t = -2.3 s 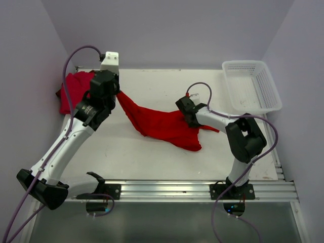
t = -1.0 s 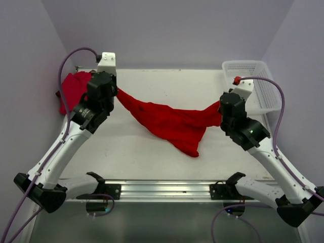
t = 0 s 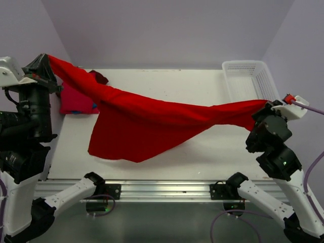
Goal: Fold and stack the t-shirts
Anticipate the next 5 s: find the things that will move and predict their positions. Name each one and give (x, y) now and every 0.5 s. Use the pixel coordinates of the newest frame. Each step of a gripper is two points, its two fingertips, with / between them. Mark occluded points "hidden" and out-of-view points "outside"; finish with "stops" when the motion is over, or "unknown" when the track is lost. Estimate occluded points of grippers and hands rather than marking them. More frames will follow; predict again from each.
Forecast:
red t-shirt: (146, 116) (152, 119) (167, 123) (177, 126) (168, 122) (147, 114) (141, 113) (132, 114) (126, 116) stops
robot's left gripper: (45, 52)/(45, 52) (65, 51)/(65, 51) (94, 54)/(94, 54) (129, 51)/(129, 51) (127, 47)/(127, 47) (96, 40)/(96, 40) (97, 41)/(97, 41) (94, 38)/(94, 38) (94, 43)/(94, 43) (99, 50)/(99, 50) (99, 50)/(99, 50)
robot's right gripper: (270, 101)/(270, 101) (255, 97)/(255, 97) (262, 100)/(262, 100) (255, 101)/(255, 101) (242, 100)/(242, 100) (235, 102)/(235, 102) (227, 100)/(227, 100) (185, 92)/(185, 92) (164, 91)/(179, 85) (150, 150)/(158, 143) (137, 165)/(142, 160)

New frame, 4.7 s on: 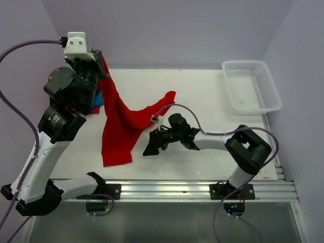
red t-shirt: (128, 118) (128, 118) (127, 118) (127, 119) (127, 119) (127, 119) (129, 120) (138, 117) (151, 110) (157, 105) (161, 106)
robot's left gripper: (100, 50)/(100, 50) (97, 52)/(97, 52) (93, 54)/(93, 54) (92, 55)/(92, 55) (92, 56)/(92, 56) (92, 56)/(92, 56) (91, 57)/(91, 57) (94, 61)/(94, 61) (94, 62)/(94, 62) (82, 56)/(82, 56) (96, 40)/(96, 40)
robot's right gripper: (143, 154)/(149, 148) (130, 169)/(136, 164) (126, 157)/(136, 151) (118, 169)/(125, 165) (122, 169)/(127, 166) (121, 164)/(127, 161) (127, 161)/(127, 161) (157, 121)/(157, 121) (219, 90)/(219, 90) (247, 77)/(247, 77) (228, 53)/(228, 53)

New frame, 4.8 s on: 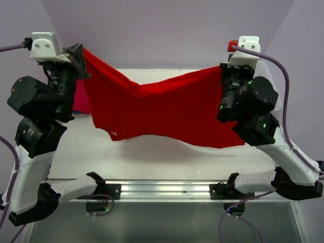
red t-shirt: (161, 106) (160, 105) (172, 95) (168, 89) (175, 122) (170, 116) (166, 102) (166, 119) (168, 133) (169, 120) (170, 117)
robot's left gripper: (82, 43)/(82, 43) (125, 31)/(125, 31) (111, 44)/(111, 44) (71, 47)/(71, 47) (98, 43)/(98, 43) (116, 51)/(116, 51) (77, 55)/(77, 55) (78, 46)/(78, 46) (112, 77)/(112, 77) (109, 80)/(109, 80) (105, 68)/(105, 68)
robot's right gripper: (239, 59)/(239, 59) (203, 42)/(203, 42) (229, 48)/(229, 48) (256, 56)/(256, 56) (237, 49)/(237, 49) (219, 60)/(219, 60) (264, 65)/(264, 65) (246, 55)/(246, 55) (208, 75)/(208, 75) (215, 71)/(215, 71) (217, 76)/(217, 76)

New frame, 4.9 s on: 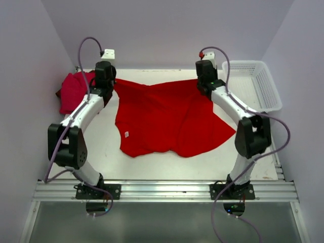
red t-shirt: (170, 116) (168, 122) (161, 131) (165, 113) (164, 85) (155, 82) (162, 132) (157, 133) (156, 131) (157, 129) (157, 128)
robot's left gripper: (107, 73)/(107, 73) (81, 55)/(81, 55) (60, 50)/(60, 50) (99, 44)/(99, 44) (112, 11)/(112, 11) (95, 8)/(95, 8) (93, 14)/(93, 14) (106, 61)/(106, 61) (102, 71)/(102, 71) (104, 72)/(104, 72) (109, 64)/(110, 64)
robot's right gripper: (215, 79)/(215, 79) (262, 66)/(262, 66) (245, 61)/(245, 61) (222, 52)/(222, 52) (215, 23)/(215, 23) (202, 34)/(202, 34) (221, 22)/(221, 22) (209, 64)/(209, 64) (216, 75)/(216, 75) (216, 70)/(216, 70) (207, 65)/(210, 65)

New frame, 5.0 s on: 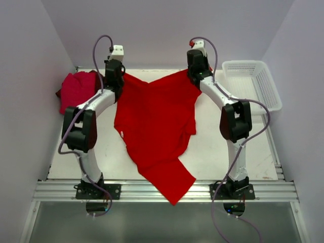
red t-shirt: (157, 128) (157, 129) (157, 129) (157, 129) (157, 129) (157, 129) (160, 129) (164, 130) (168, 131) stops
robot's left gripper: (110, 64)/(110, 64) (99, 61)/(117, 59) (135, 102)/(135, 102) (145, 123)/(145, 123) (148, 130)/(148, 130) (148, 132)/(148, 132) (146, 132)/(146, 132) (146, 133)/(146, 133) (146, 133)/(146, 133) (154, 140)/(154, 140) (151, 147)/(151, 147)
robot's right gripper: (208, 65)/(209, 65) (202, 71)/(218, 69) (201, 98)/(201, 98) (200, 130)/(200, 130) (193, 131)/(193, 131) (192, 132)/(196, 133) (194, 132)/(194, 132) (214, 135)/(214, 135) (220, 138)/(225, 138) (221, 135)/(221, 135) (217, 132)/(217, 132)

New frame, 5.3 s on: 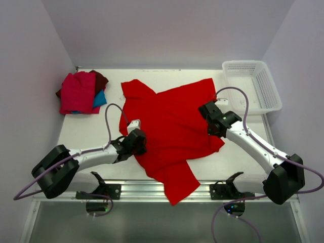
red t-shirt: (170, 131) (162, 128) (157, 127) stops
robot's left gripper: (144, 147)/(144, 147) (122, 137)/(122, 137) (124, 136)/(124, 136) (125, 136)/(125, 136) (126, 136)/(126, 136) (127, 136)/(127, 136) stops
robot's right gripper: (217, 131)/(217, 131) (213, 135)/(214, 135) (182, 148)/(189, 148) (181, 153)/(186, 152) (182, 161)/(187, 161) (179, 160)/(183, 160) (177, 161)/(182, 160) (182, 159)/(185, 158) (183, 159)/(183, 159) (191, 150)/(191, 150) (211, 147)/(211, 147)

